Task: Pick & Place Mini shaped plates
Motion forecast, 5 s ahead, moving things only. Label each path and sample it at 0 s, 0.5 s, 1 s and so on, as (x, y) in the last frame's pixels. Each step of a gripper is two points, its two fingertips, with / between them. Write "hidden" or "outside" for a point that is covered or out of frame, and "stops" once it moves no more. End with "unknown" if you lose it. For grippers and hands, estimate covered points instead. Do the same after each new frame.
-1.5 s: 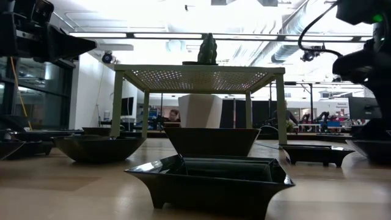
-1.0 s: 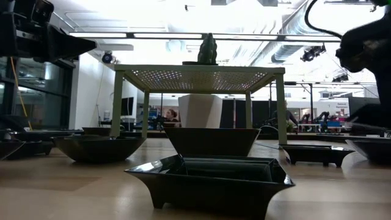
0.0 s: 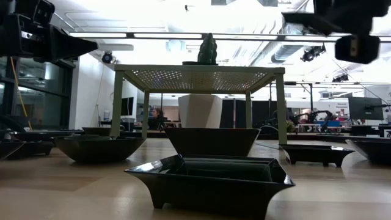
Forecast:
small black square plate: (306, 22) (270, 13) (234, 3) (193, 8) (166, 16) (163, 17) (163, 18) (162, 17) (160, 17) stops
robot's left gripper: (97, 49)/(97, 49) (97, 49)/(97, 49) (99, 31)/(99, 30) (101, 33)/(99, 22) (102, 25)/(101, 14) (121, 22)/(123, 14) (141, 19)/(147, 15) (147, 24)/(154, 17) (149, 22)/(151, 21) stops
robot's right gripper: (318, 30)/(318, 30) (277, 12)/(277, 12) (243, 1)/(243, 1) (202, 2)/(202, 2) (174, 14)/(174, 14) (174, 12)/(174, 12) (173, 13)/(173, 13) (171, 12)/(171, 12) (170, 12)/(170, 12) (169, 12)/(169, 12) (165, 12)/(168, 12)

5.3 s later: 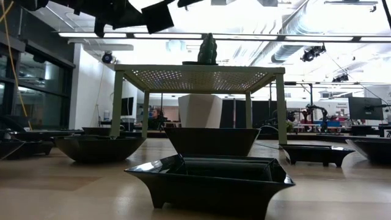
small black square plate: (157, 17) (151, 30) (147, 44) (152, 61) (153, 64) hidden hidden hidden hidden hidden hidden
robot's left gripper: (147, 20)/(147, 20) (144, 34)/(144, 34) (138, 45)/(138, 45) (144, 63)/(144, 63) (141, 68)/(141, 68) (146, 70)/(146, 70) (148, 70)/(151, 65) (140, 60)/(145, 55) (134, 34)/(137, 30) (115, 24)/(116, 19) (120, 12)/(116, 5)
robot's right gripper: (167, 2)/(178, 5) outside outside outside outside outside outside outside outside/(276, 9) (296, 5)/(307, 14) (340, 59)/(361, 66)

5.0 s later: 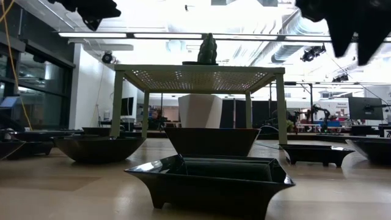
black oval dish: (380, 151) (380, 151) (380, 151) (380, 151) (380, 150) (382, 149) (380, 143) (364, 114) (317, 38) (275, 13) (249, 6)
robot's left gripper: (120, 12)/(116, 5) (108, 8)/(104, 1) (106, 11)/(101, 4) (107, 12)/(103, 5) (107, 12)/(103, 6) (107, 13)/(103, 6) (107, 12)/(103, 5) (109, 16)/(105, 9) stops
robot's right gripper: (340, 59)/(361, 66) outside outside outside outside outside outside outside (338, 51)/(338, 51) (276, 18)/(276, 18) (255, 15)/(255, 15)

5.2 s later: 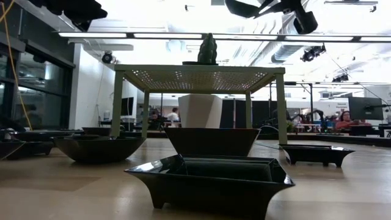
black oval dish: (243, 7) (231, 22) (234, 49) (238, 61) (240, 65) (239, 65) (239, 65) (239, 67) (239, 69) hidden hidden
robot's left gripper: (107, 12)/(102, 5) (101, 1)/outside outside stops
robot's right gripper: (252, 17)/(252, 17) (241, 26)/(241, 27) (248, 52)/(248, 52) (251, 60)/(251, 60) (248, 65)/(248, 65) (248, 65)/(248, 65) (249, 65)/(249, 65) (248, 65)/(250, 65) (248, 64)/(254, 66) (256, 42)/(268, 48) (285, 19)/(298, 27)

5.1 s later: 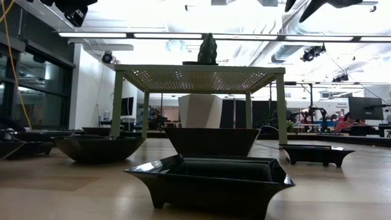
deep black square dish: hidden hidden hidden hidden hidden hidden hidden (390, 137) (359, 43) (297, 12) (230, 2)
robot's right gripper: (288, 13)/(301, 22) outside/(337, 12) outside outside outside outside outside outside outside (297, 6)/(297, 6) outside

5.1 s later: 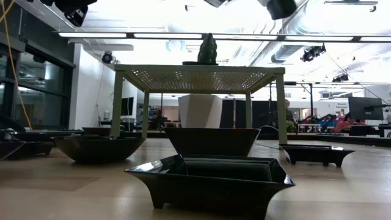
deep black square dish: (216, 0) (205, 0) (193, 20) (195, 38) (196, 45) (197, 51) (197, 57) (196, 64) stops
robot's right gripper: outside outside (204, 26)/(204, 26) (205, 45)/(205, 45) (208, 53)/(208, 53) (209, 57)/(209, 57) (209, 58)/(209, 58) (209, 57)/(211, 59) (212, 47)/(215, 51) (233, 37)/(236, 39) outside

